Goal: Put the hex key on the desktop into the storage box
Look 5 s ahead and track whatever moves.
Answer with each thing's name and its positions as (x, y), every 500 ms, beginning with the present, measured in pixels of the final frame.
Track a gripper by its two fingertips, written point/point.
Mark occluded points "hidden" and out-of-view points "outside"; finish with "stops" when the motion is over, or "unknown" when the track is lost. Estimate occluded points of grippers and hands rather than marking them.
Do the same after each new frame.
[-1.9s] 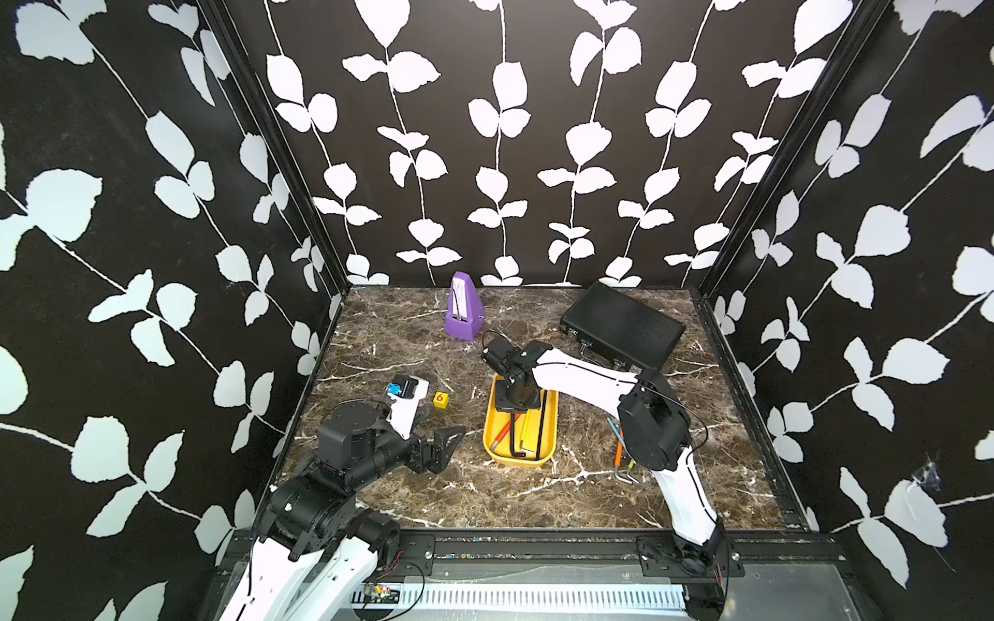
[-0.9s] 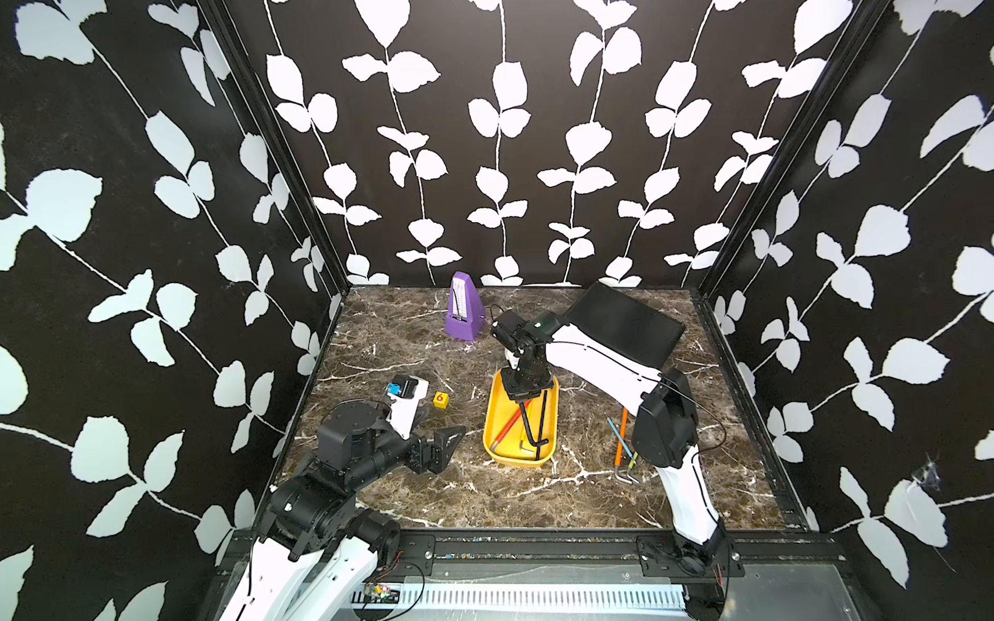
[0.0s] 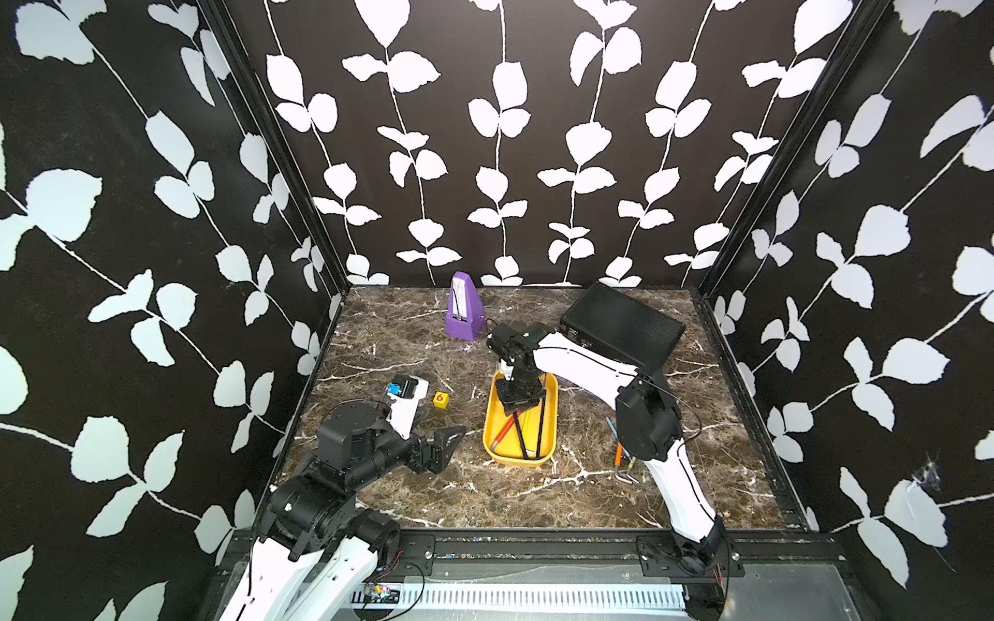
light blue hex key: (618, 444) (618, 444) (618, 444) (618, 444) (613, 442) (597, 427) (558, 403) (537, 413) (536, 417) stops
right gripper: (508, 415)/(525, 411) (584, 399)/(598, 397) (604, 436)/(620, 433) (607, 439)/(623, 436) (609, 439)/(616, 438) (595, 424)/(601, 425) (556, 402)/(562, 404) (534, 413)/(540, 414) (533, 417)/(539, 418) (555, 393)/(566, 396) (607, 418)/(620, 421)

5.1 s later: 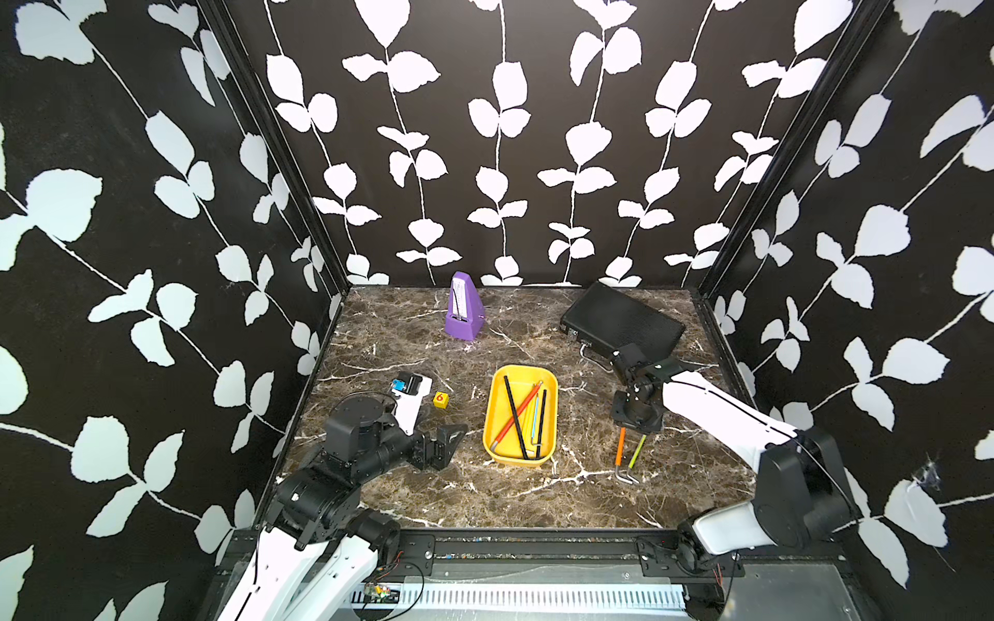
orange hex key: (621, 438) (621, 438) (621, 438) (621, 438) (589, 418) (551, 400) (531, 409) (526, 414) stops
right gripper: (623, 428)/(635, 432) (617, 442)/(629, 445) (617, 442)/(626, 445) (618, 442)/(624, 444) (586, 422)/(592, 424) (548, 405)/(554, 406) (528, 415)/(534, 415) (523, 422)/(529, 422) (521, 426)/(528, 426) (519, 427)/(531, 427) (555, 407)/(567, 407)

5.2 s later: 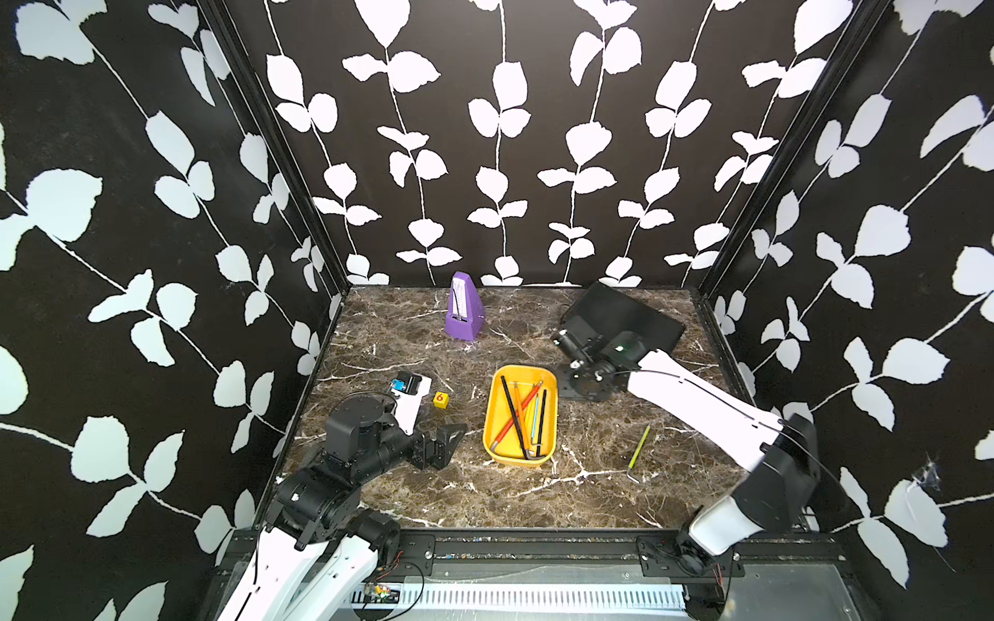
yellow-green hex key: (638, 449) (638, 449) (638, 449) (638, 449) (638, 449) (635, 449) (633, 441) (585, 411) (546, 412) (540, 418) (541, 421)
right gripper: (573, 397)/(586, 397) (621, 436)/(632, 440) (631, 448)/(643, 452) (632, 451)/(643, 456) (632, 455)/(641, 460) (631, 453)/(637, 456) (628, 446)/(634, 449) (580, 415)/(586, 417) (541, 418)/(547, 420) (535, 424)/(541, 426) (536, 413)/(553, 417)

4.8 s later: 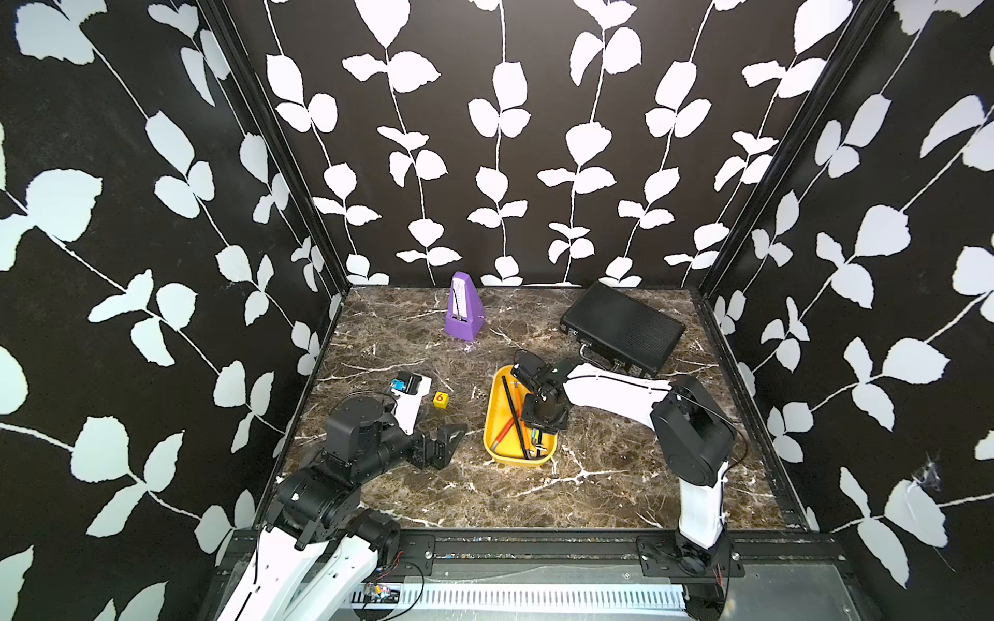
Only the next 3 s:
left gripper: (467, 427)/(449, 425) (457, 424)/(436, 418) (441, 392)/(397, 391) (430, 365)/(362, 369) (437, 370)/(379, 368) (431, 370)/(377, 369) (422, 368)/(368, 369)
right gripper: (536, 427)/(542, 428) (536, 393)/(570, 401) (595, 377)/(642, 380) (643, 374)/(694, 373) stops

